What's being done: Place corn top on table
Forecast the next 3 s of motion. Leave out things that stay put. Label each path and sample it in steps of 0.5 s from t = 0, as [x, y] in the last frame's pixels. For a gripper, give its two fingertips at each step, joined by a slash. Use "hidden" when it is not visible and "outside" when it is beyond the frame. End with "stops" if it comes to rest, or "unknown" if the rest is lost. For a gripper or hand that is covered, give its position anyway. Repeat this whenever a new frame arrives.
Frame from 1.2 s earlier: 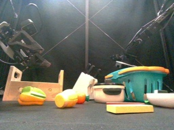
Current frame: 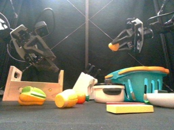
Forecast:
yellow toy corn tip: [114, 47] [115, 66] [116, 85] [114, 90] [111, 95] [109, 98] [108, 98]
left gripper: [55, 58]/[58, 70] [51, 59]/[56, 71] [50, 61]/[55, 73] [50, 63]/[54, 76] [50, 64]/[54, 76] [50, 64]/[54, 77] [49, 66]/[54, 78]
right gripper: [112, 43]/[116, 50] [116, 61]/[120, 71] [113, 82]/[122, 91] [110, 88]/[119, 97] [107, 90]/[119, 99] [108, 89]/[121, 98] [111, 84]/[123, 93]

